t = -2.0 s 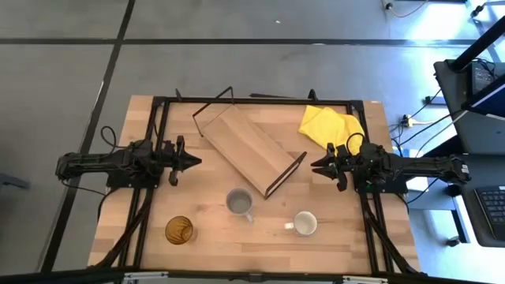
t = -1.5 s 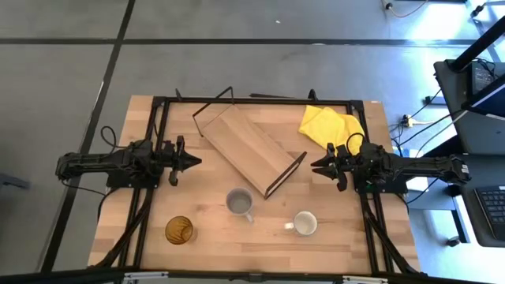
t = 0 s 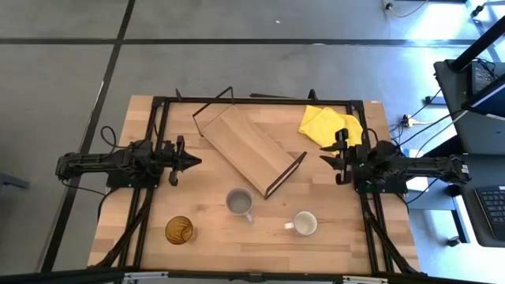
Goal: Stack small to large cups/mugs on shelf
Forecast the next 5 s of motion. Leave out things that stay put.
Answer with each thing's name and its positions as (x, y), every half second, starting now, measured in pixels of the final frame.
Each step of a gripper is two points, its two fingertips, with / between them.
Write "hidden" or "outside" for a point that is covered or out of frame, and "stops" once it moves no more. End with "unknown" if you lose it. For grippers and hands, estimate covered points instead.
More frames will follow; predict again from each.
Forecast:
robot's left gripper: (202, 161)/(202, 162) (202, 161)/(202, 162) (202, 161)/(202, 162) (202, 160)/(202, 161) (192, 142)/(192, 143) (125, 115)/(125, 116) (113, 106)/(113, 106) (135, 99)/(135, 100) (168, 150)/(168, 151) (170, 186)/(170, 187) (172, 210)/(173, 211)

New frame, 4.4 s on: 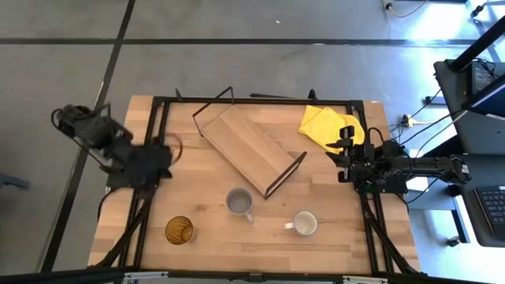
amber glass tumbler: (180, 230) (180, 230) (180, 230) (180, 230) (186, 213) (194, 191) (205, 161) (219, 123) (226, 121) (226, 123) (230, 125)
robot's left gripper: (173, 176)/(173, 177) (170, 211)/(170, 212) (169, 208)/(172, 216) (171, 214)/(174, 223) (177, 215)/(180, 223) (186, 207)/(186, 207) (197, 152)/(197, 152) (212, 115)/(212, 115) (220, 112)/(221, 112) (220, 115)/(221, 116) (224, 114)/(225, 115)

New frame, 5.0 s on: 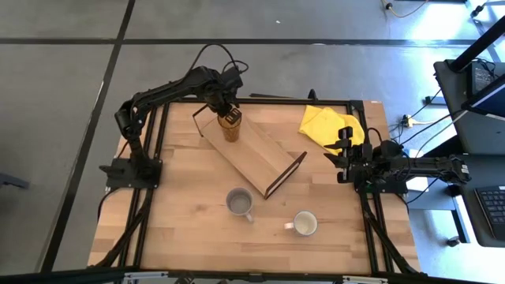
robot's left gripper: (224, 114)/(225, 115) (220, 111)/(221, 112) (207, 104)/(208, 105) (216, 117)/(217, 118) (213, 137)/(214, 139) (192, 146)/(193, 148) (170, 132)/(170, 134) (166, 132)/(166, 134) (169, 139)/(169, 141) (163, 134)/(163, 136) (163, 129)/(163, 131)
robot's right gripper: (324, 153)/(324, 146) (324, 153)/(324, 146) (327, 152)/(327, 144) (346, 130)/(344, 123) (309, 137)/(310, 131) (297, 159)/(298, 154) (302, 203)/(304, 200) (321, 222)/(326, 219) (311, 219)/(322, 215) stops

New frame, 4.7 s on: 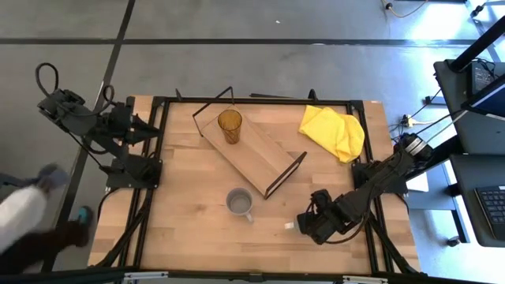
white patterned mug: (304, 224) (302, 221) (300, 218) (293, 204) (278, 159) (267, 152) (256, 146) (253, 147) (249, 146) stops
robot's left gripper: (163, 133)/(163, 135) (163, 128)/(163, 130) (163, 128)/(163, 130) (163, 125)/(163, 127) (163, 125)/(163, 127) (163, 122)/(163, 123) (171, 129)/(171, 131) stops
robot's right gripper: (312, 221)/(322, 218) (312, 219)/(316, 217) (311, 215)/(312, 214) (301, 198)/(302, 197) (289, 143)/(290, 142) (264, 144)/(265, 143) (257, 136)/(258, 135) (256, 139)/(257, 138) (252, 139)/(254, 135) stops

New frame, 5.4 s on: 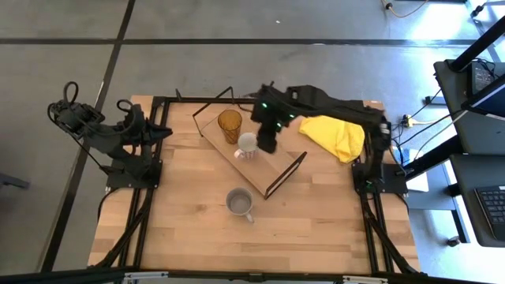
robot's left gripper: (173, 132)/(174, 133) (174, 142)/(175, 144) (193, 176)/(192, 178) (208, 195)/(205, 198) (226, 200)/(222, 204) (231, 203)/(227, 208) (232, 207)/(228, 211) (230, 203)/(227, 208) (222, 204)/(219, 210) (212, 196)/(212, 202) (209, 193)/(212, 198)
robot's right gripper: (256, 140)/(258, 134) (268, 178)/(269, 173) (256, 160)/(259, 155) (254, 167)/(258, 158) (276, 163)/(280, 154) (299, 152)/(304, 143) (300, 152)/(305, 142) (280, 191)/(283, 184) (272, 231)/(273, 231) (258, 235)/(258, 235) (250, 224)/(250, 224)

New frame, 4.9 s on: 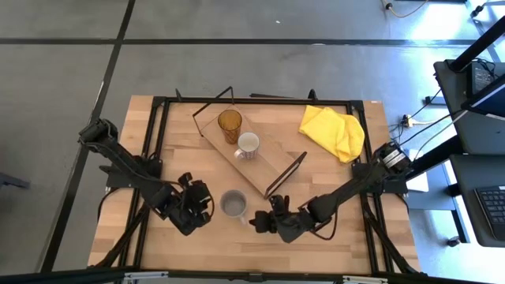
robot's left gripper: (210, 193)/(212, 198) (213, 195)/(216, 200) (219, 192)/(222, 196) (227, 187)/(230, 191) (228, 185)/(230, 190) (226, 186)/(228, 191) (225, 187)/(227, 192) (228, 187)/(230, 192) (231, 187)/(232, 192) (232, 189)/(233, 194) (231, 184)/(233, 190)
robot's right gripper: (250, 222)/(250, 222) (251, 223)/(251, 223) (246, 216)/(246, 216) (234, 222)/(234, 222) (216, 213)/(216, 213) (252, 225)/(252, 225) (246, 227)/(246, 227) (232, 220)/(232, 220) (224, 218)/(224, 218) (218, 218)/(218, 218) (216, 214)/(217, 213)

